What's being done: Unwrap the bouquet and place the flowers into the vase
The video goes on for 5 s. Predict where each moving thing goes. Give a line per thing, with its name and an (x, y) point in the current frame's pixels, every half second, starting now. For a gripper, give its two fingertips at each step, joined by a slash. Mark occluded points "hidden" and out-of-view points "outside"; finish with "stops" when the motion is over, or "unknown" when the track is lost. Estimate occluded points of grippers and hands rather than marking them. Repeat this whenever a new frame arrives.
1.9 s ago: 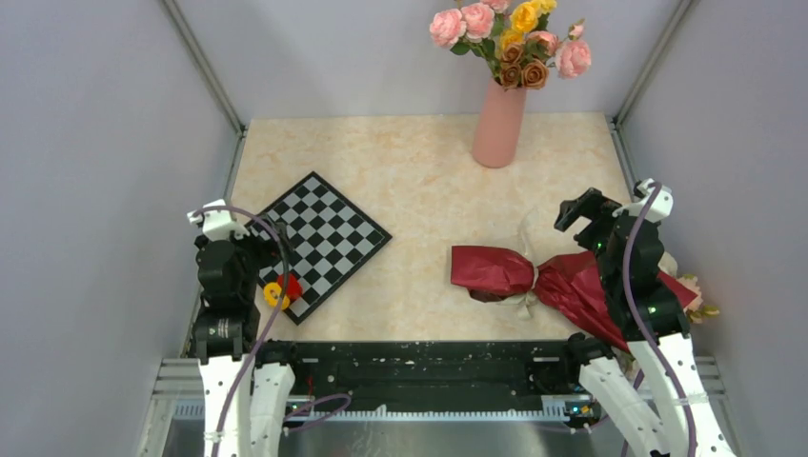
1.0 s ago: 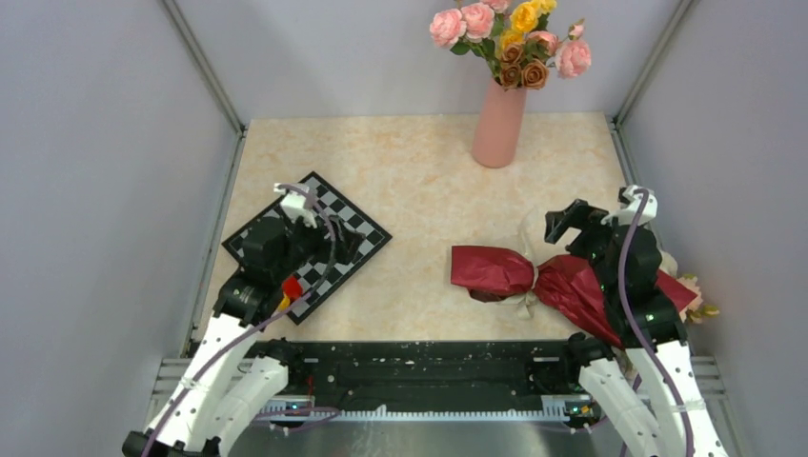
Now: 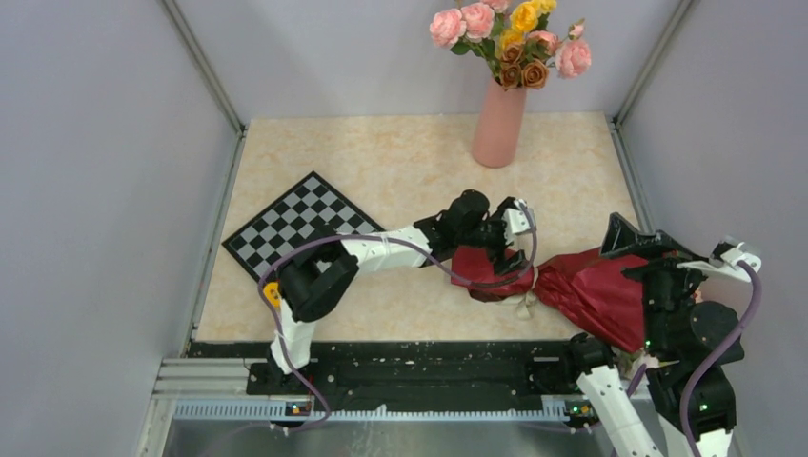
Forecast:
bouquet in red wrapping: (583, 287) (583, 287) (578, 287) (566, 284) (541, 265) (515, 246) (497, 233) (494, 232) (490, 230) (486, 215) (489, 202)
cream ribbon: (529, 278) (529, 281) (523, 287) (513, 292) (500, 285) (488, 278) (480, 274) (482, 276) (484, 277) (479, 269) (479, 268)
robot's left gripper: (523, 231)/(529, 267) (543, 255)/(539, 290) (532, 269)/(529, 291) (504, 272)/(507, 287) (474, 259)/(484, 270) (446, 259)/(470, 274) (450, 247)/(478, 264) (450, 257)/(468, 270) (458, 264)/(462, 267) (455, 256)/(460, 258) (457, 254)/(460, 256)
robot's right gripper: (616, 211)/(656, 227) (624, 218)/(665, 235) (620, 219)/(660, 235) (617, 219)/(657, 235) (613, 218)/(652, 233) (595, 214)/(633, 228) (593, 214)/(631, 228) (587, 216)/(625, 228) (565, 219)/(601, 229) (521, 228)/(549, 220) (502, 254)/(516, 238)

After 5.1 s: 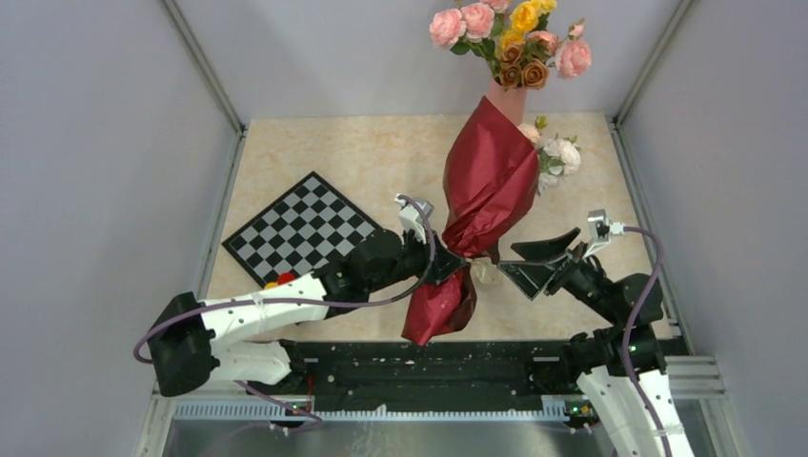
bouquet in red wrapping: (490, 198) (499, 191) (508, 182) (517, 173) (526, 164) (547, 150) (567, 118) (477, 119) (403, 164) (396, 198) (412, 221)
cream ribbon: (480, 268) (487, 266) (491, 265) (496, 262) (500, 259) (511, 257) (520, 244) (484, 235) (448, 250) (442, 260) (448, 264)
robot's left gripper: (461, 258)/(464, 259) (466, 256)/(469, 258) (474, 258)/(475, 260) (481, 256)/(482, 258) (488, 253)/(489, 255) (491, 245)/(495, 252) (448, 227)/(470, 255) (308, 184)/(345, 187) (255, 223)/(292, 211) stops
robot's right gripper: (499, 260)/(511, 244) (496, 267)/(503, 255) (498, 256)/(499, 239) (483, 252)/(482, 233) (484, 235)/(484, 223) (488, 223)/(488, 223) (497, 200)/(497, 200) (464, 196)/(464, 196) (403, 224)/(403, 223) (414, 246)/(415, 246) (433, 245)/(434, 244)

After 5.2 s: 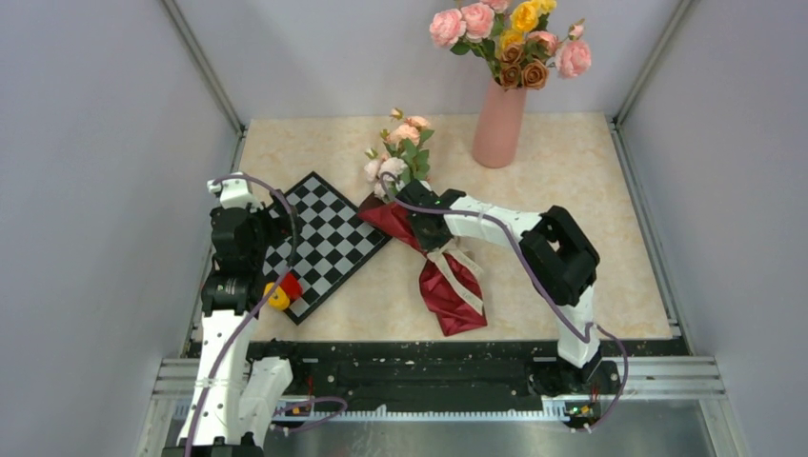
robot's left gripper: (255, 217)/(292, 206) (255, 217)/(293, 206) (263, 215)/(300, 206) (280, 183)/(315, 181) (283, 189)/(319, 189) stops
robot's right gripper: (430, 248)/(430, 247) (414, 247)/(437, 238) (411, 227)/(441, 215) (430, 250)/(457, 243) (439, 240)/(463, 238) (434, 241)/(453, 241) (432, 240)/(437, 240) (406, 256)/(406, 256) (396, 249)/(415, 242) (421, 218)/(436, 216) (422, 228)/(432, 227)

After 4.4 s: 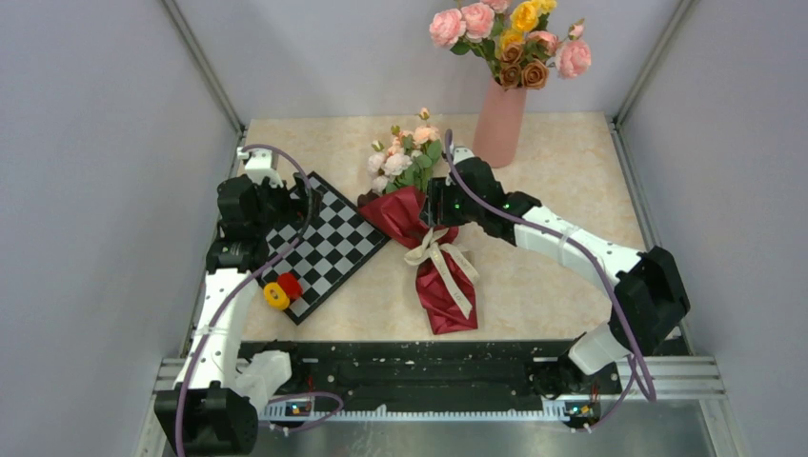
robot's left gripper: (285, 193)/(320, 192) (285, 193)/(320, 193) (286, 193)/(321, 193) (288, 193)/(322, 192) (289, 193)/(323, 193) (290, 194)/(324, 193) (295, 195)/(329, 195) (373, 233)/(402, 236) (412, 253)/(438, 251) (410, 258)/(437, 255) (406, 261)/(434, 256)
robot's right gripper: (421, 217)/(438, 215) (422, 228)/(433, 227) (424, 230)/(425, 230) (410, 246)/(410, 246) (394, 266)/(396, 265) (386, 267)/(404, 252) (421, 237)/(445, 227) (473, 253)/(495, 251) (457, 274)/(470, 271) (452, 287)/(464, 284) (454, 294)/(465, 292)

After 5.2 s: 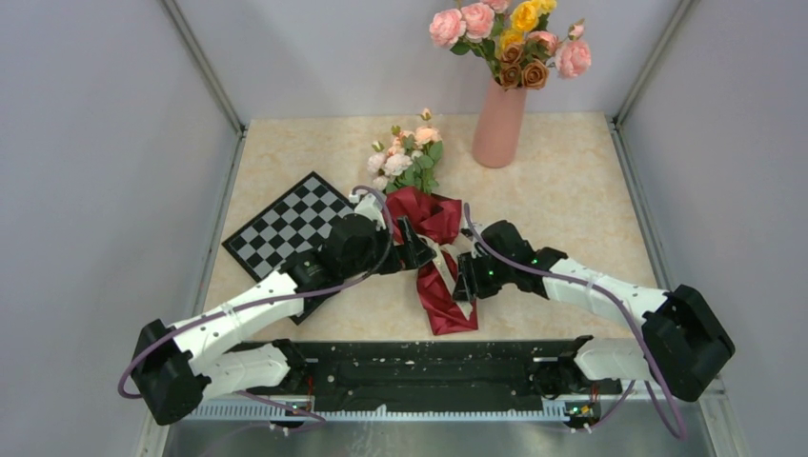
robot's left gripper: (406, 257)/(435, 252) (400, 249)/(431, 245) (398, 239)/(428, 236) (407, 236)/(432, 232) (406, 252)/(428, 242) (408, 257)/(429, 244) (422, 269)/(435, 261) (429, 265)/(435, 261) (433, 266)/(434, 265) (435, 263)/(435, 263) (435, 260)/(435, 260)
robot's right gripper: (453, 298)/(462, 295) (453, 298)/(458, 297) (449, 298)/(449, 298) (441, 284)/(441, 284) (434, 273)/(434, 273) (433, 272)/(433, 272) (433, 273)/(433, 273) (433, 273)/(433, 273) (440, 276)/(443, 275) (436, 285)/(449, 283) (437, 289)/(439, 289)

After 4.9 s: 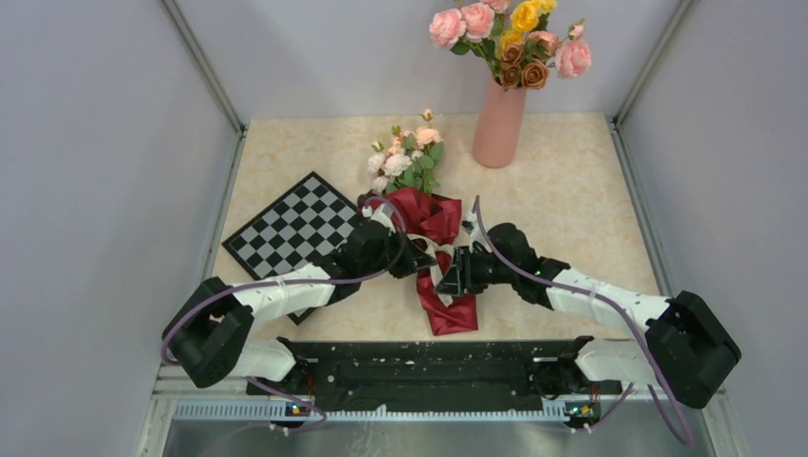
cream ribbon: (436, 260) (435, 260) (433, 260) (429, 257) (426, 255) (424, 255) (423, 255) (424, 253) (426, 249) (424, 242) (423, 237)
robot's left gripper: (435, 260)/(435, 260) (430, 263)/(439, 258) (435, 260)/(437, 259) (423, 255)/(423, 255) (416, 256)/(416, 256) (402, 256)/(402, 256) (402, 256)/(402, 256) stops
robot's right gripper: (436, 289)/(442, 288) (435, 288)/(435, 288) (434, 284)/(434, 284) (435, 268)/(455, 264) (458, 270)/(481, 268) (459, 273)/(478, 271) (460, 275)/(469, 275) (462, 266)/(462, 266) (445, 224)/(445, 224) (435, 196)/(435, 196) (427, 193)/(451, 186)

